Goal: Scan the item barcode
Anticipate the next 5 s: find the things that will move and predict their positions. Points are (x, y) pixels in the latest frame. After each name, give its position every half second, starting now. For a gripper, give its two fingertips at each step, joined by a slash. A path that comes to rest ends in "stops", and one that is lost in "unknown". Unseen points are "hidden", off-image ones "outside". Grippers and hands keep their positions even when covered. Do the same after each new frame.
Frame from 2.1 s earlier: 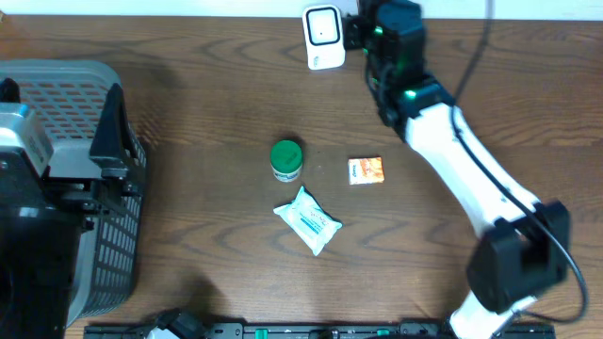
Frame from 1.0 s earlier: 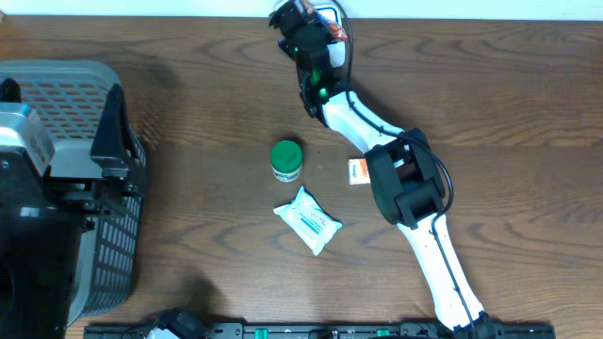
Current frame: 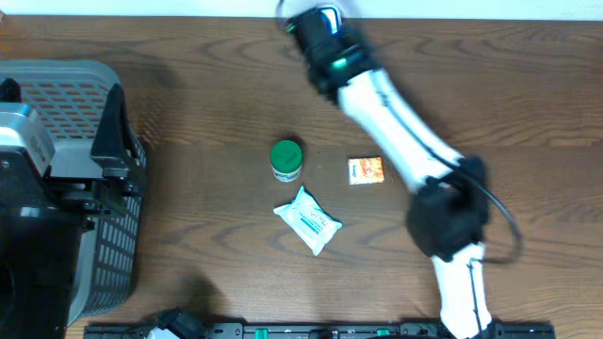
small orange tissue pack: (366, 170) (366, 170) (366, 170) (366, 170) (366, 170) (366, 170) (366, 170) (366, 171) (366, 175) (367, 190) (368, 218)
robot's right gripper: (363, 39)/(363, 39) (559, 78)/(559, 78) (584, 171)/(584, 171) (550, 152)/(598, 168) (390, 108)/(435, 110) (332, 149)/(376, 144) (344, 162)/(387, 158) (344, 169)/(387, 166) (348, 168)/(374, 167) (357, 191)/(381, 189) (350, 220)/(374, 219)

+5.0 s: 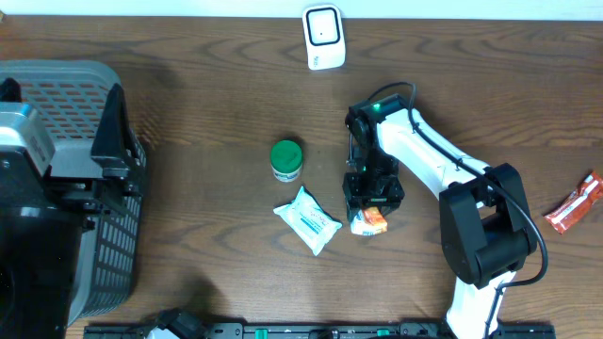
small orange tissue pack: (368, 220) (358, 196) (343, 153) hidden hidden (327, 21) (329, 22) hidden hidden (560, 168) (551, 185)
robot's left gripper: (22, 79)/(118, 87) (22, 79)/(118, 87) (22, 79)/(118, 87) (22, 79)/(118, 87) (22, 79)/(118, 87) (25, 81)/(121, 90) (68, 131)/(147, 148) (76, 180)/(144, 203) stops
robot's right gripper: (351, 221)/(374, 221) (349, 229)/(373, 229) (326, 136)/(345, 136) (332, 13)/(352, 11) outside (317, 13)/(334, 12) (318, 15)/(335, 14) (417, 15)/(435, 16) (558, 99)/(575, 105) (562, 162)/(580, 173) (558, 165)/(601, 190)

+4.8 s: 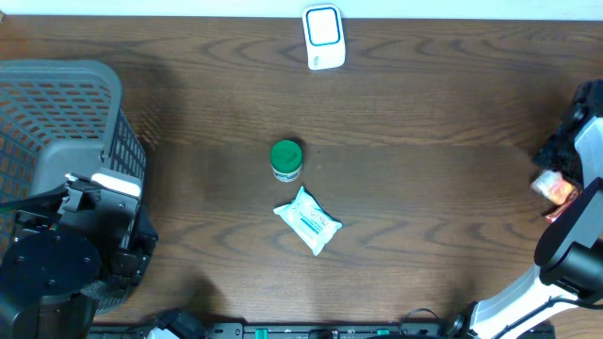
white jar with green lid: (286, 161) (286, 161) (286, 161) (286, 161) (286, 161) (287, 162) (299, 159) (325, 154) (348, 154) (357, 154) (357, 154)
robot's right gripper: (551, 168)/(591, 193) (538, 136)/(581, 165) (356, 113)/(400, 124) (289, 118)/(311, 162) (269, 130)/(280, 175) (271, 152)/(277, 175) (277, 150)/(295, 170) (320, 161)/(345, 171) (329, 137)/(374, 150) (333, 137)/(378, 150) (331, 146)/(375, 158)

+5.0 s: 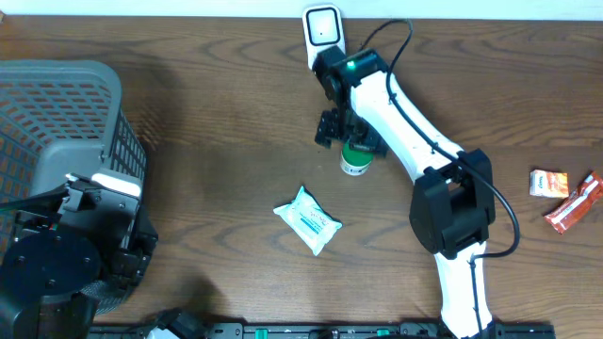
white jar with green lid: (357, 154) (357, 154) (357, 154) (351, 158) (347, 169) (356, 152) (351, 137) hidden hidden hidden hidden
robot's right gripper: (331, 146)/(375, 158) (329, 153)/(370, 166) (332, 152)/(369, 165) (335, 155)/(360, 165) (329, 170)/(356, 177) (335, 155)/(363, 158) (330, 138)/(356, 140) (328, 37)/(356, 35) outside (308, 20)/(334, 13) (312, 24)/(338, 17)

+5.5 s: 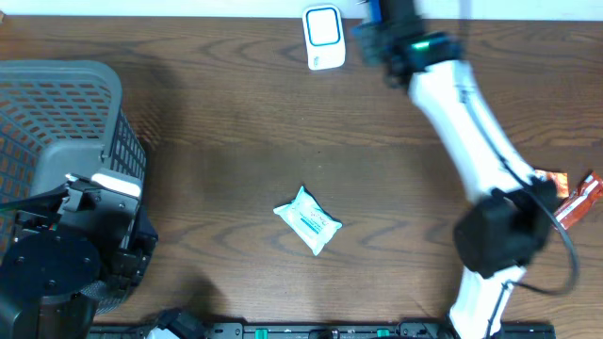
white jar with green lid: hidden (541, 121) (541, 134) (533, 149) stops
robot's right gripper: (376, 32)/(407, 23) (509, 90)/(535, 107) (531, 128)/(550, 149) (520, 139)/(538, 159) (520, 135)/(549, 168) (532, 74)/(565, 115) (353, 166)/(391, 165) (310, 230)/(340, 228) (319, 241)/(325, 241) (342, 234)/(342, 234) (349, 221)/(379, 218)

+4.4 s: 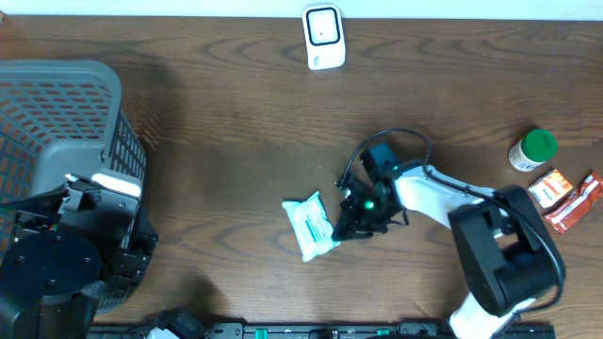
pale teal wipes packet: (311, 226) (313, 226) (316, 225) (316, 223) (316, 222) (303, 223) (289, 216) (309, 199) (318, 192) (316, 183) (312, 190)
robot's right gripper: (333, 240)/(333, 240) (355, 215)/(377, 213) (311, 256)/(352, 233) (309, 252)/(339, 229) (318, 248)/(340, 229) (326, 234)/(326, 234) (294, 239)/(294, 239) (319, 213)/(319, 213) (322, 210)/(322, 210) (320, 202)/(320, 202) (315, 211)/(316, 211)

